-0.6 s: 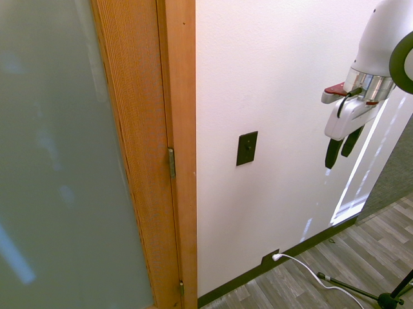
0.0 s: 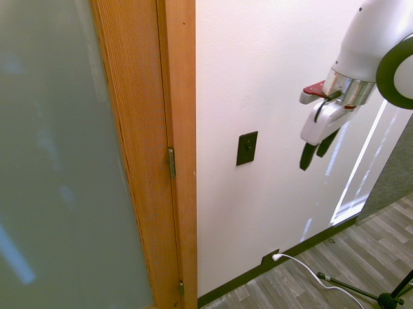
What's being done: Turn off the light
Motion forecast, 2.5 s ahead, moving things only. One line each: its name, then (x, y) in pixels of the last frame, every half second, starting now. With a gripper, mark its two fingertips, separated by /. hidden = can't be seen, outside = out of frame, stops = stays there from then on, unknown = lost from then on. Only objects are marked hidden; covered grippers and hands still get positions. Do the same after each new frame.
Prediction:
robot gripper with black fingers: (303, 170)/(319, 157) (247, 154)/(265, 154) (252, 152)/(265, 152) (257, 149)/(265, 149) (254, 145)/(257, 144) (249, 148)/(251, 147)

